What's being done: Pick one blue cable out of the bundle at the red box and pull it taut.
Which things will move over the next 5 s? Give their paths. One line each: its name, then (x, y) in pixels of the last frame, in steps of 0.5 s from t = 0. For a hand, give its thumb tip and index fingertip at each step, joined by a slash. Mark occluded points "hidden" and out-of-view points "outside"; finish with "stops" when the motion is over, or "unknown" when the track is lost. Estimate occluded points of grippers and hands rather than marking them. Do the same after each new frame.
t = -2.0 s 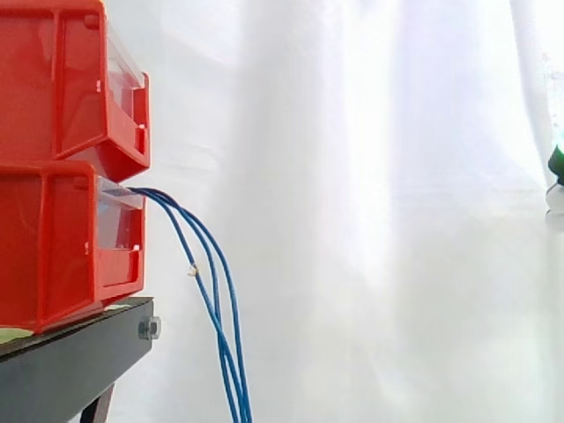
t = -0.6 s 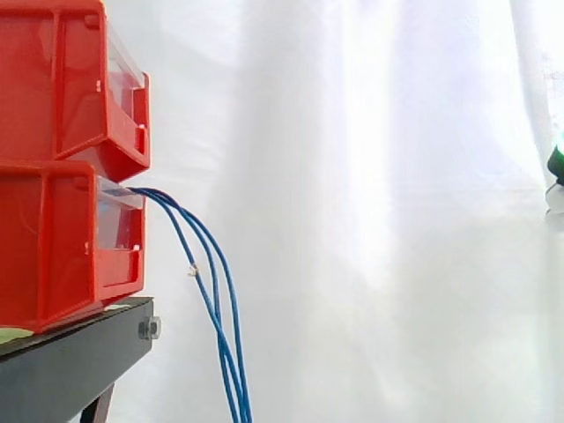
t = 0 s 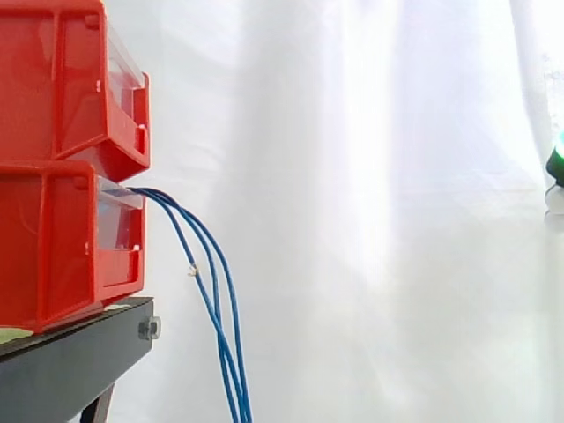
blue cable with tape marker: (203, 289) (203, 289) (203, 289) (203, 289) (203, 289) (203, 289) (203, 289) (203, 289) (203, 289) (214, 290) (216, 290)
five-fingered robot hand: (562, 103)/(561, 154) (562, 108)/(541, 159) (562, 113)/(520, 164) (562, 169)/(476, 241) (562, 191)/(435, 273) (469, 271)/(330, 357) (425, 284)/(279, 359) (381, 324)/(254, 377) (324, 412)/(220, 421) (313, 421)/(251, 421) (308, 421)/(256, 421)

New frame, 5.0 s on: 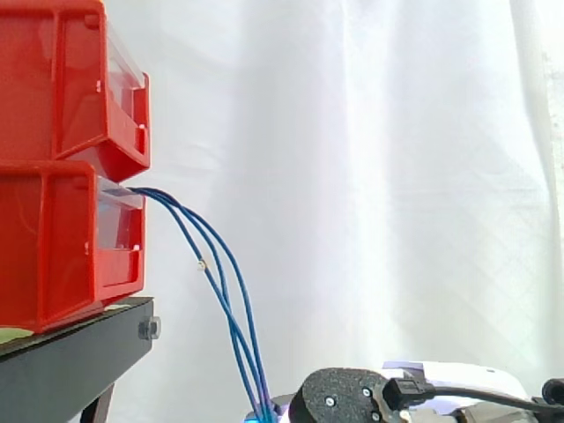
blue cable with tape marker: (216, 290) (223, 287) (242, 273) (268, 264) (308, 265) (330, 256) (333, 254) (339, 254) (342, 249) (340, 248) (345, 249)
blue cable: (223, 281) (227, 281) (242, 275) (264, 269) (303, 263) (322, 253) (324, 250) (330, 248) (333, 245) (332, 243) (337, 246)
blue cable: (240, 277) (244, 275) (257, 264) (276, 256) (307, 256) (325, 249) (329, 247) (335, 246) (338, 242) stops
five-fingered robot hand: (308, 421)/(256, 421) (304, 421)/(254, 421) (323, 383)/(268, 398) (347, 341)/(289, 368) (380, 297)/(325, 330) (392, 276)/(335, 308) (395, 273)/(337, 305) (405, 251)/(340, 301) (407, 279)/(350, 304) (432, 320)/(351, 305) (397, 260)/(350, 304)

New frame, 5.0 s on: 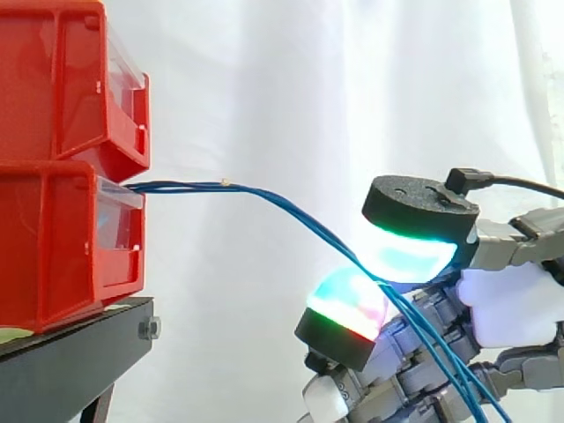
blue cable with tape marker: (345, 249) (342, 248) (336, 244) (328, 246) (330, 247) (331, 241) (336, 238) (339, 240) (342, 242) (343, 247) (343, 251)
blue cable: (337, 246) (334, 245) (327, 242) (318, 246) (319, 246) (321, 241) (324, 241) (326, 244) stops
blue cable: (340, 242) (338, 240) (334, 237) (327, 240) (329, 241) (331, 232) (334, 231) stops
five-fingered robot hand: (397, 260)/(350, 304) (405, 274)/(349, 300) (413, 297)/(345, 301) (420, 297)/(337, 305) (409, 279)/(336, 300) (407, 293)/(341, 299) (419, 301)/(348, 302) (415, 291)/(351, 302) (412, 280)/(354, 303) (414, 280)/(357, 306) (416, 280)/(360, 309)

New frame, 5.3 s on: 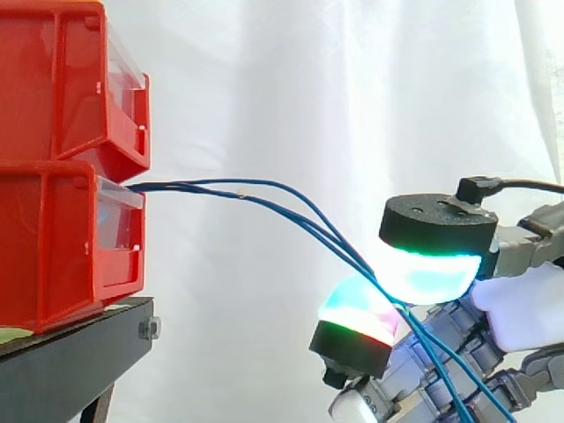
blue cable with tape marker: (344, 254) (340, 252) (336, 254) (330, 263) (339, 264) (350, 258) (353, 236) (353, 235) (345, 247) (339, 257) (337, 258)
blue cable: (330, 247) (326, 250) (303, 259) (251, 276) (240, 280) (234, 281) (214, 282) (214, 283) (210, 283) stops
blue cable: (336, 231) (335, 234) (317, 244) (273, 265) (265, 268) (259, 268) (233, 267) (233, 268) (229, 272) stops
five-fingered robot hand: (417, 279)/(361, 310) (421, 289)/(362, 313) (428, 302)/(360, 318) (442, 318)/(353, 323) (440, 304)/(359, 321) (436, 289)/(368, 315) (432, 297)/(376, 308) (425, 290)/(371, 305) (398, 278)/(360, 315) (382, 250)/(355, 323) (381, 218)/(354, 324)

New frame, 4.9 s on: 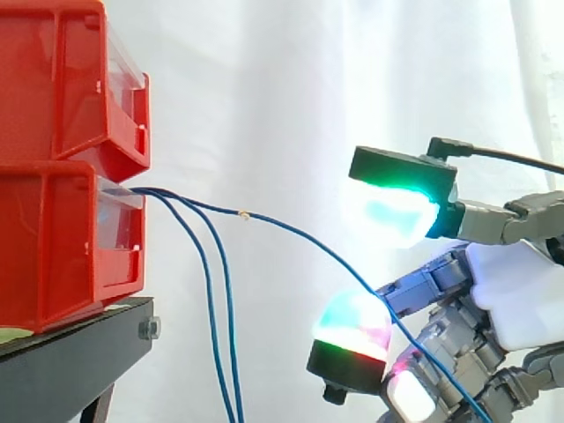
blue cable with tape marker: (337, 258) (337, 258) (332, 254) (329, 252) (325, 255) (323, 263) (323, 272) (330, 276) (368, 239) stops
five-fingered robot hand: (383, 219)/(354, 324) (372, 213)/(352, 323) (363, 227)/(338, 304) (357, 229)/(329, 292) (367, 240)/(333, 298) (384, 277)/(343, 314) (390, 291)/(351, 320) (405, 299)/(368, 327) (426, 249)/(388, 278) stops

